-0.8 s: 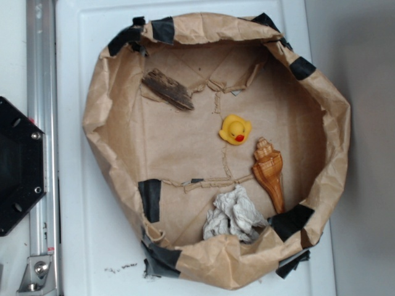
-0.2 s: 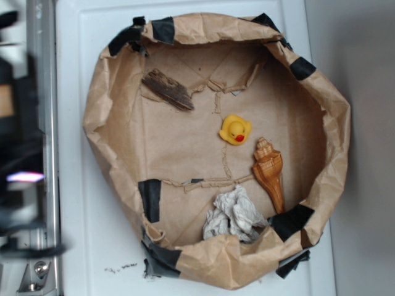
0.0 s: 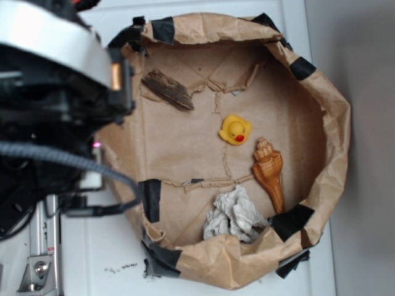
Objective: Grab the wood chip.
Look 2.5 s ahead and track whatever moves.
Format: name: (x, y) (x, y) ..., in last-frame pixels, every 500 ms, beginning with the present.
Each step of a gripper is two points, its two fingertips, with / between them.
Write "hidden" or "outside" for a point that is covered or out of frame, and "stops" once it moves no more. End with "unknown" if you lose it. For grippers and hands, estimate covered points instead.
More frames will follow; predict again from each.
black robot gripper: (86, 133)/(80, 62) (159, 127)/(177, 69) (147, 114)/(178, 65) (156, 105)/(177, 65) (161, 100)/(175, 74) (163, 100)/(175, 80)

